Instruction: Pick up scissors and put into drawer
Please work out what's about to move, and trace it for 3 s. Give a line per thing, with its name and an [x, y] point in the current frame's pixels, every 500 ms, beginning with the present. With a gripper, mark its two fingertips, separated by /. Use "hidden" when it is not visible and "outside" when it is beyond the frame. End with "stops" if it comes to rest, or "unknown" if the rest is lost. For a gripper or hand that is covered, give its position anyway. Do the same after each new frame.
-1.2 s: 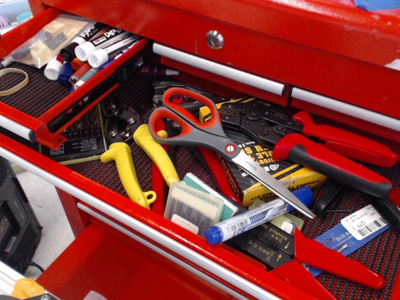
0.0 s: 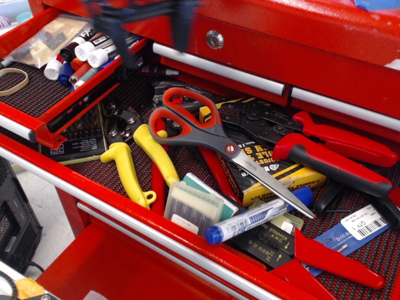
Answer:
grey and orange scissors: [219, 142] [219, 142] [219, 142] [217, 143] [194, 125] [123, 69] [33, 15]
black robot gripper: [131, 67]/[181, 51] [173, 118]/[220, 97] [216, 169]/[259, 143] [215, 171]/[245, 150] [195, 151]/[217, 136] [121, 91]/[146, 80] [24, 38]/[53, 34]

